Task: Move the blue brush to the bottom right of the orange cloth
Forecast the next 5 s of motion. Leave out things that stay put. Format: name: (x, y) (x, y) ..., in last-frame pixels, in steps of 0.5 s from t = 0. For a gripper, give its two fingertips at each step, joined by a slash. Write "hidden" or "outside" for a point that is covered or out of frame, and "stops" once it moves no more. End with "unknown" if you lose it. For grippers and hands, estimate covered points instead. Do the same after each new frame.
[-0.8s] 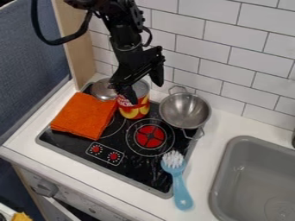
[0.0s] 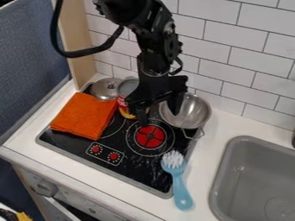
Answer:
blue brush: (177, 178) (177, 178) (177, 178) (180, 177) (181, 177) (179, 170) (178, 168) (181, 159) (155, 139) (124, 134) (107, 151)
black robot gripper: (144, 126)/(176, 115) (152, 162)/(189, 154) (165, 185)/(206, 180) (172, 189)/(208, 186) (167, 187)/(203, 184) (170, 181)/(190, 178) (171, 179)/(188, 177) (173, 171)/(190, 168) (148, 151)/(165, 145) (119, 146)/(135, 137) (104, 167)/(118, 154)

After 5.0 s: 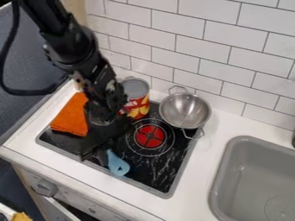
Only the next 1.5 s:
blue brush: (107, 151) (106, 156) (107, 160) (110, 161)
black robot gripper: (104, 167)/(118, 154) (102, 171)/(120, 156) (103, 171)/(126, 153) (108, 163)/(137, 146)

